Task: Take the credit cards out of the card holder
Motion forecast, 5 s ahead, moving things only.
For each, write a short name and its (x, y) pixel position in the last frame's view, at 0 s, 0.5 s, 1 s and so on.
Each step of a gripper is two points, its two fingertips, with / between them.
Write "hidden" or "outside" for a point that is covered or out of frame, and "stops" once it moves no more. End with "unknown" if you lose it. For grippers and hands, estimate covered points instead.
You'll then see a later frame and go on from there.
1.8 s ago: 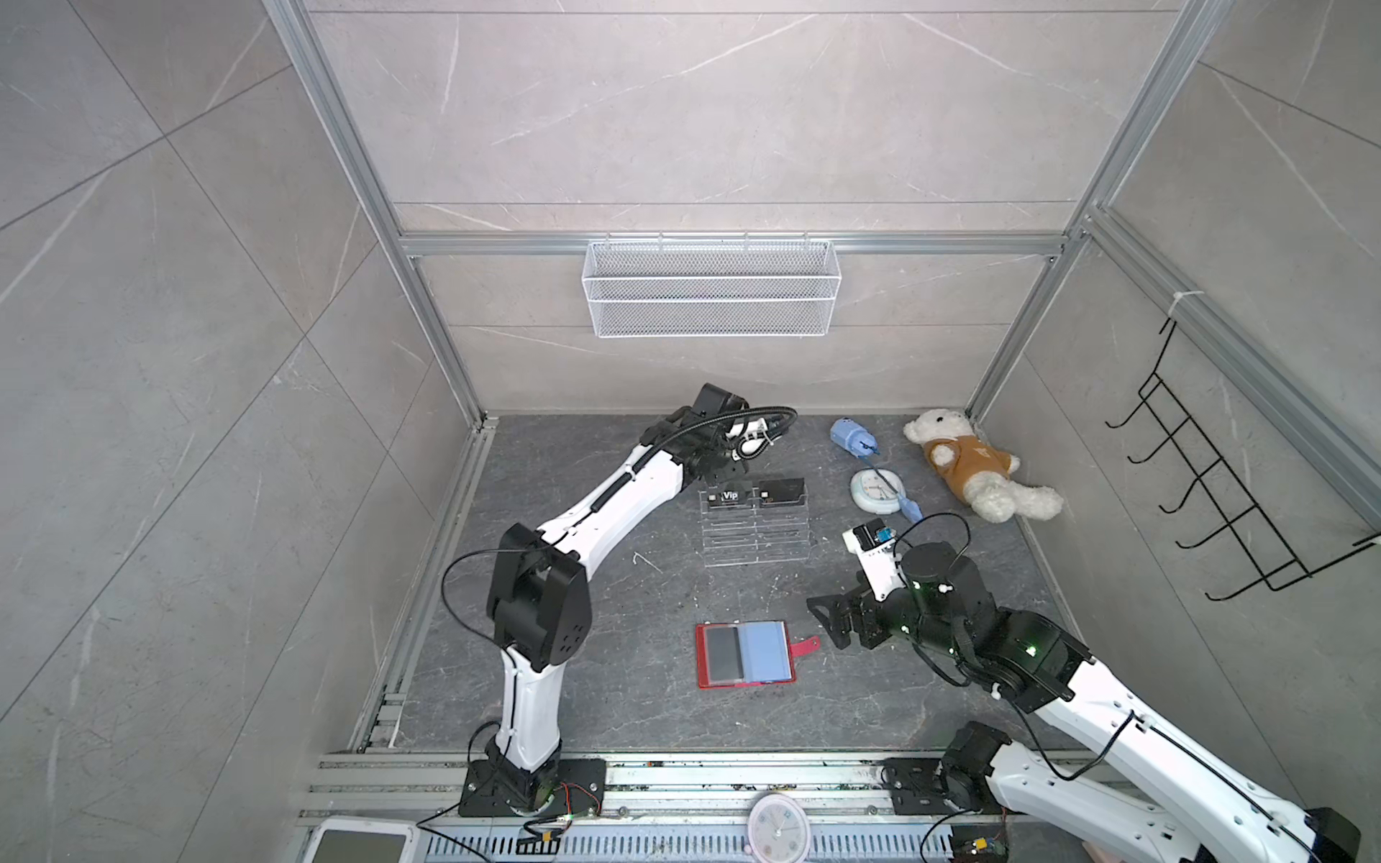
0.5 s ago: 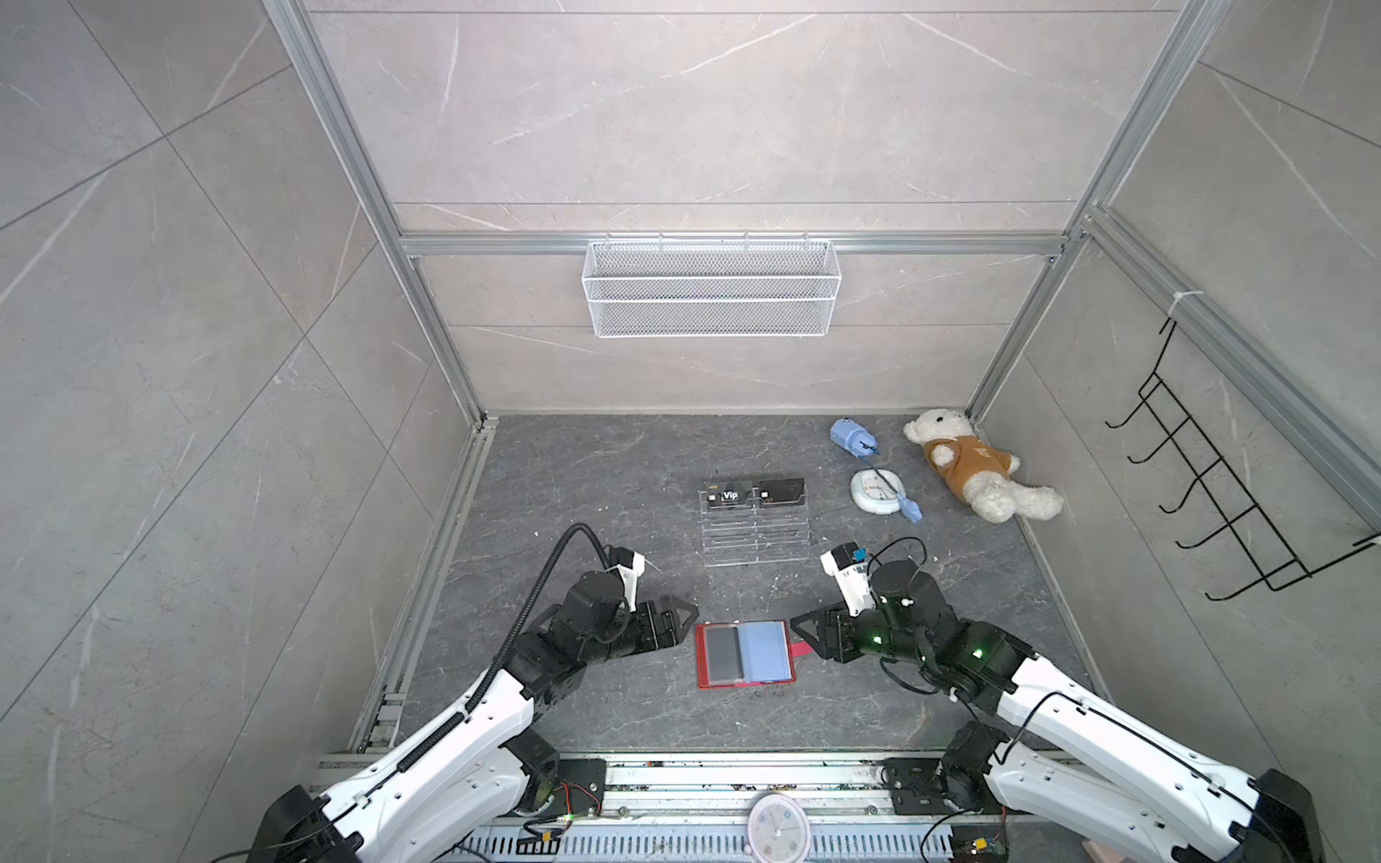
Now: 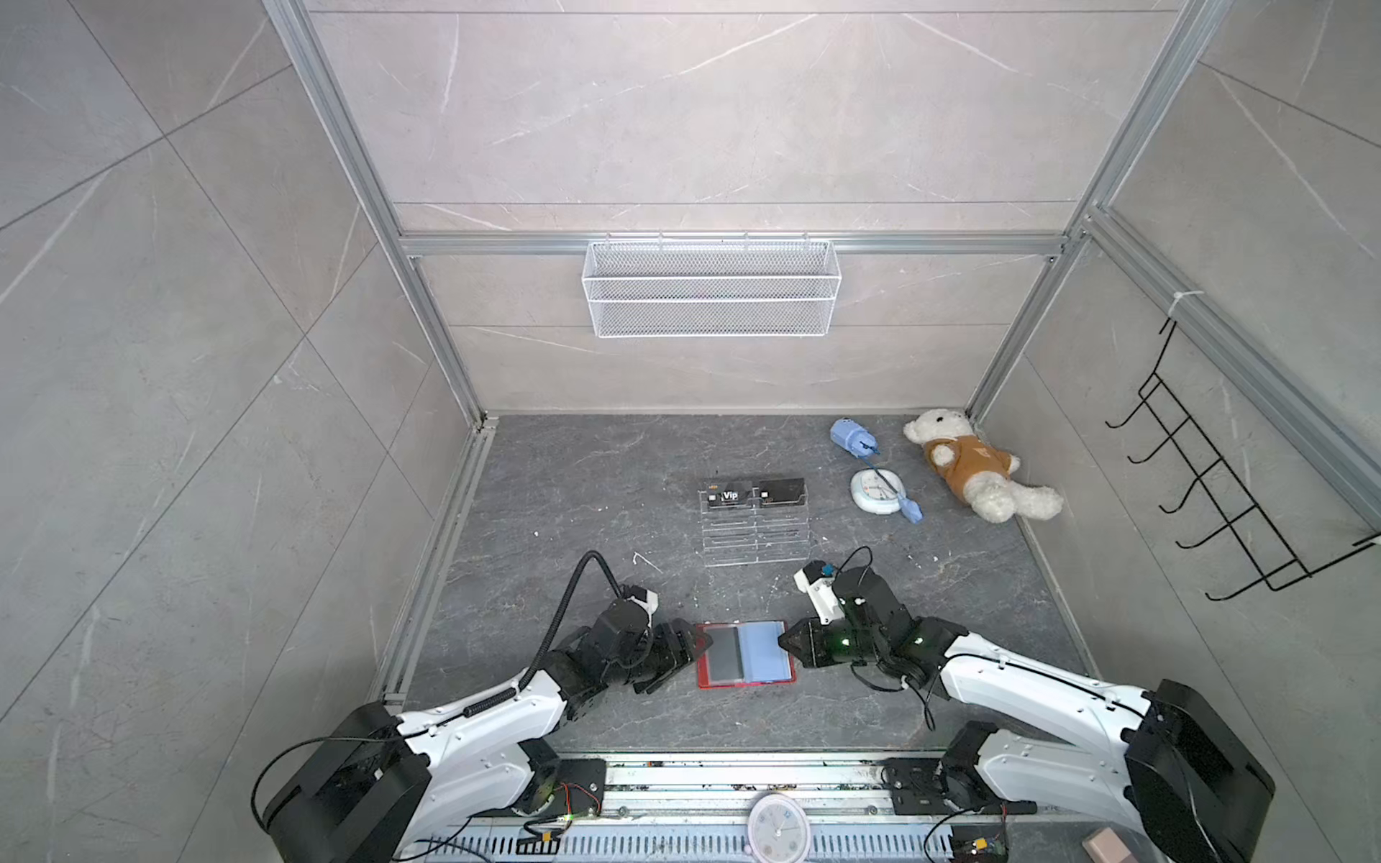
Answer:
black credit card: (723, 654) (723, 654) (725, 652) (727, 650) (727, 649) (725, 652) (731, 651) (756, 650) stops
robot's left gripper: (682, 662)/(710, 641) (689, 663)/(709, 642) (703, 659)/(713, 648) (709, 652)/(717, 645) (708, 650)/(712, 647) (704, 654)/(705, 653) (712, 647)/(713, 647) (747, 640)/(748, 640) (720, 652)/(722, 651) (683, 627)/(705, 622) (723, 649)/(744, 642)

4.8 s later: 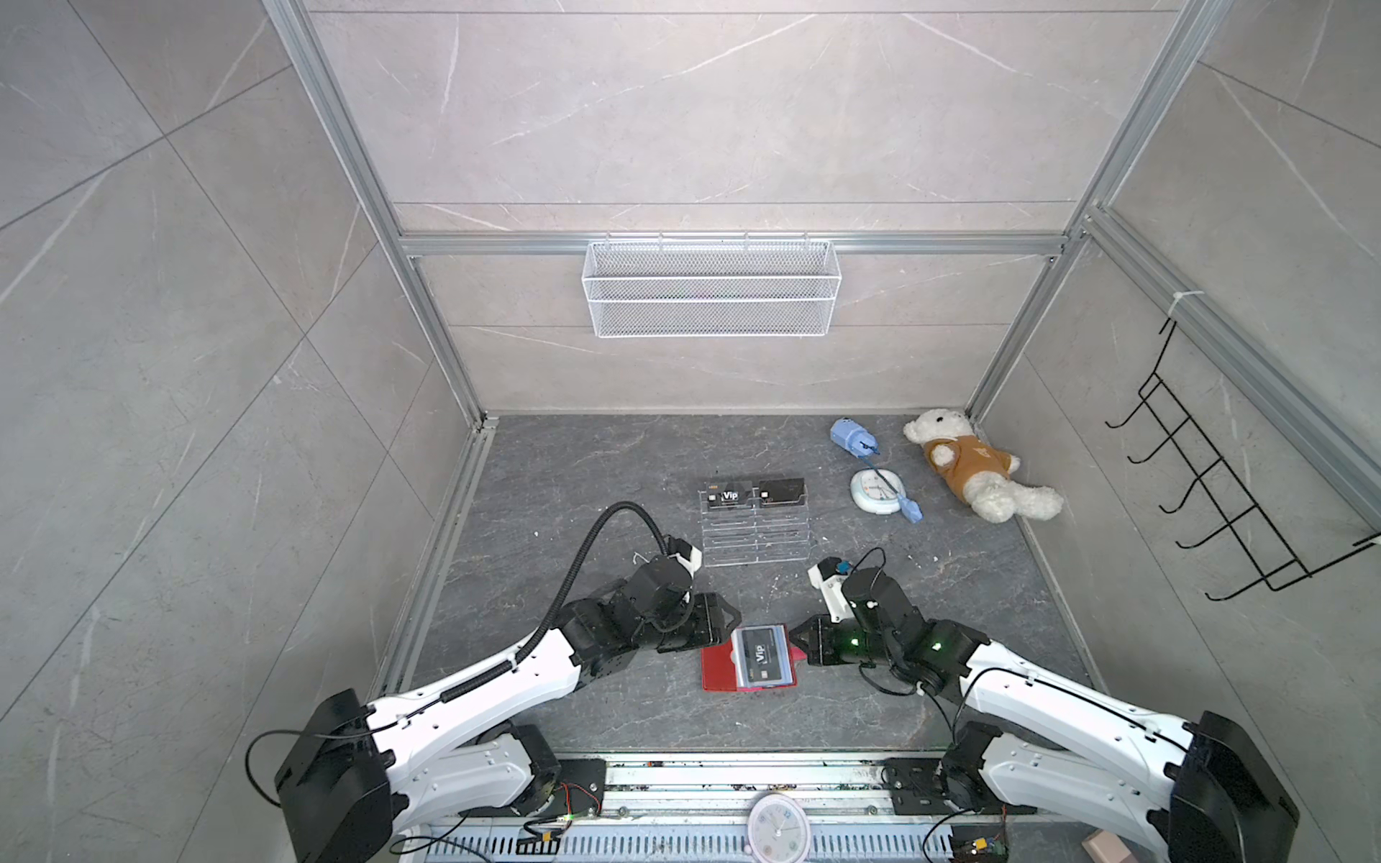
black credit card: (760, 654) (758, 655) (757, 656) (757, 654) (756, 654) (755, 654) (752, 655) (747, 656) (747, 656) (744, 656) (731, 656)
robot's left gripper: (715, 624)/(739, 618) (729, 665)/(746, 655) (738, 657)/(753, 647) (736, 662)/(747, 654) (738, 659)/(745, 653) (744, 654)/(746, 652) (741, 656)/(742, 655) (732, 660)/(740, 654) (737, 657)/(743, 652) (738, 653)/(739, 653) (722, 651)/(723, 651)

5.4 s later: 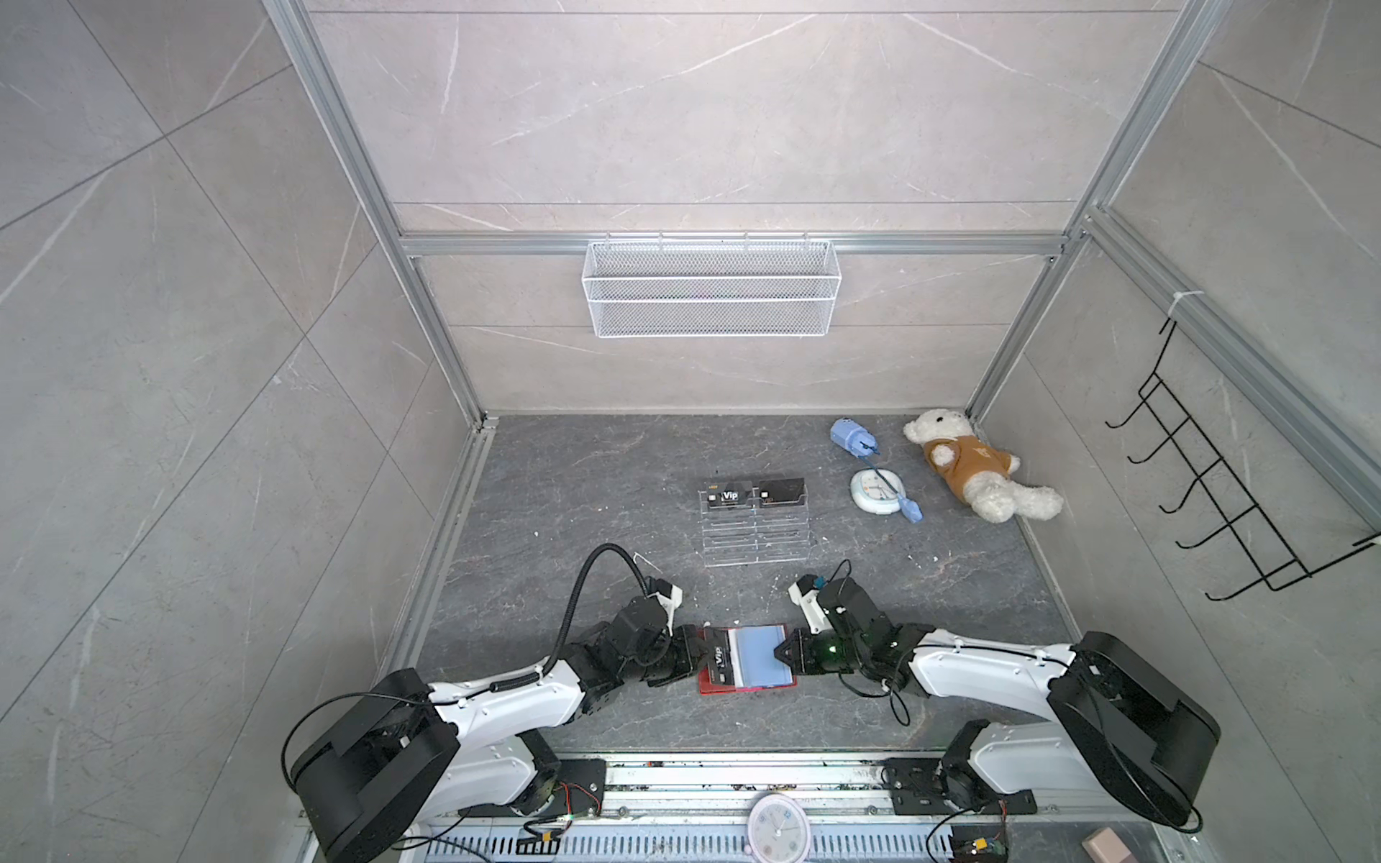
black credit card: (719, 656) (722, 640) (723, 621) (725, 604) (733, 594) (741, 591) (736, 592) (728, 592) (721, 586) (724, 568) (730, 547)
robot's left gripper: (712, 652)/(713, 652) (718, 636)/(719, 636) (719, 618)/(720, 618) (722, 594)/(723, 595) (728, 591)/(729, 592) (737, 588)/(737, 589) (741, 594)/(742, 595) (737, 591)/(737, 592) (733, 583)/(734, 585) (730, 559)/(731, 560) (738, 537)/(738, 539)
robot's right gripper: (775, 654)/(777, 654) (774, 639)/(777, 639) (780, 608)/(797, 604) (791, 596)/(833, 577) (803, 603)/(846, 574) (800, 610)/(841, 578) stops

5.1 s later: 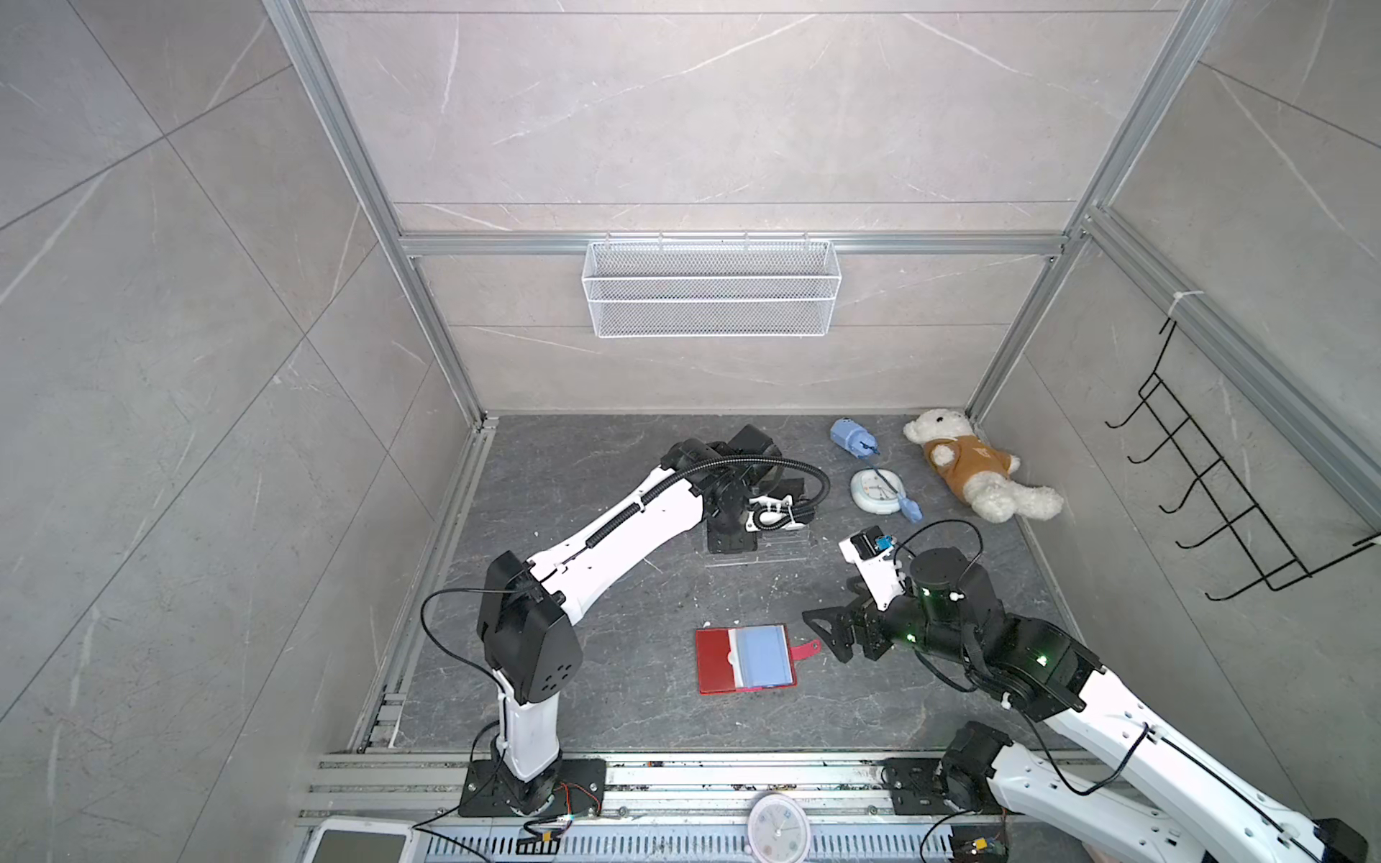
black credit card: (732, 542) (729, 520) (728, 504) stops
robot's left gripper: (739, 532)/(739, 534) (734, 511)/(734, 512) (733, 496)/(733, 498) (734, 485)/(734, 487) (736, 485)/(736, 486) (735, 490)/(735, 491) (734, 493)/(734, 494) (735, 494)/(735, 495) (734, 491)/(735, 500) stops

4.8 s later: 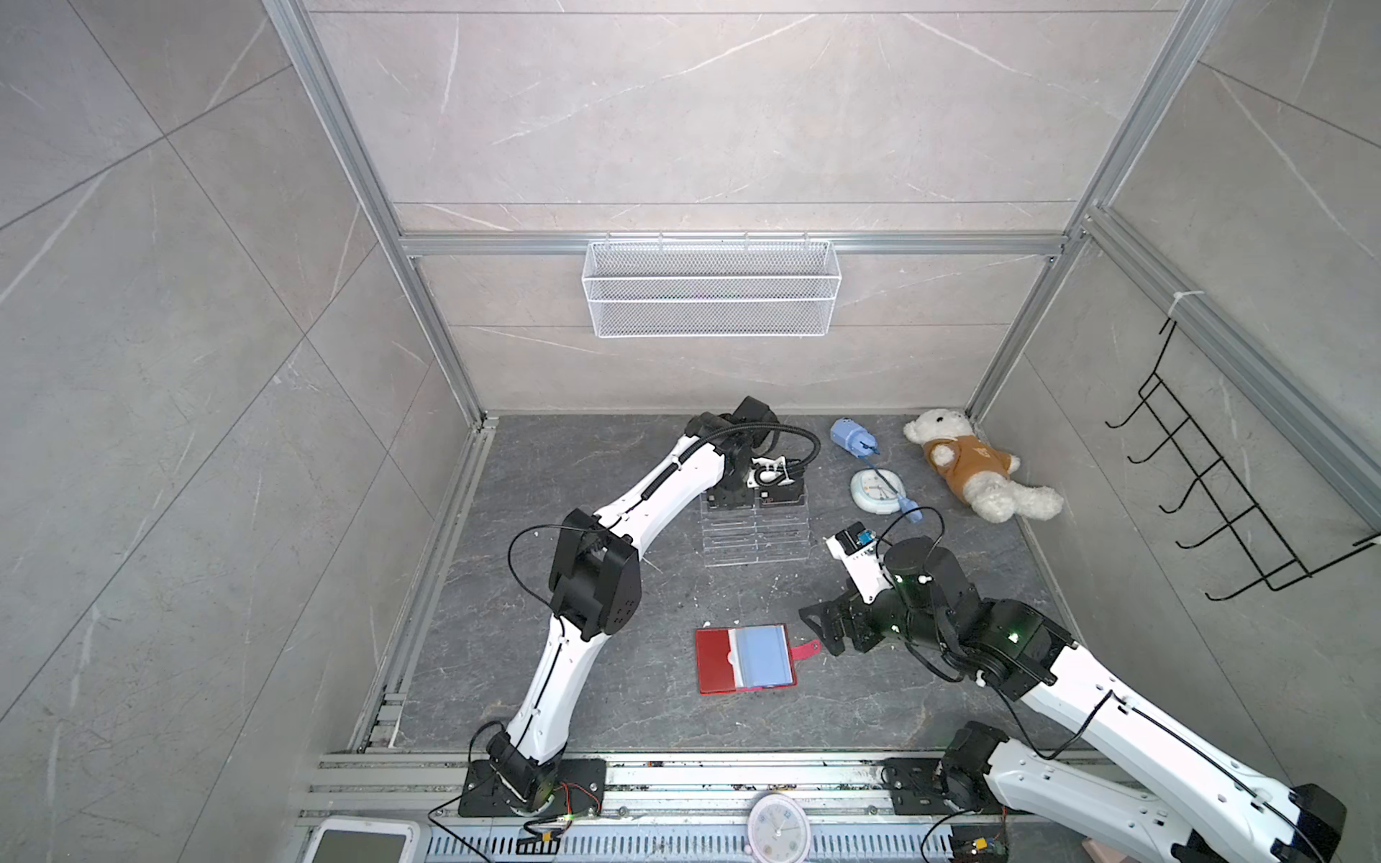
robot's left gripper: (734, 481)/(736, 497) (728, 458)/(734, 491) (719, 418)/(747, 467) (697, 445)/(743, 487) (639, 493)/(696, 523) (578, 518)/(637, 527) (545, 529)/(601, 531) (534, 536)/(590, 539) (536, 543)/(589, 548) (525, 543)/(576, 541) (527, 542)/(578, 540)
robot's right gripper: (801, 613)/(846, 584) (803, 615)/(848, 585) (808, 615)/(855, 587) (816, 610)/(865, 587) (824, 608)/(874, 590) (834, 586)/(890, 579) (872, 535)/(931, 543) (892, 541)/(949, 551) (892, 544)/(948, 554) (898, 516)/(952, 528) (893, 522)/(947, 532)

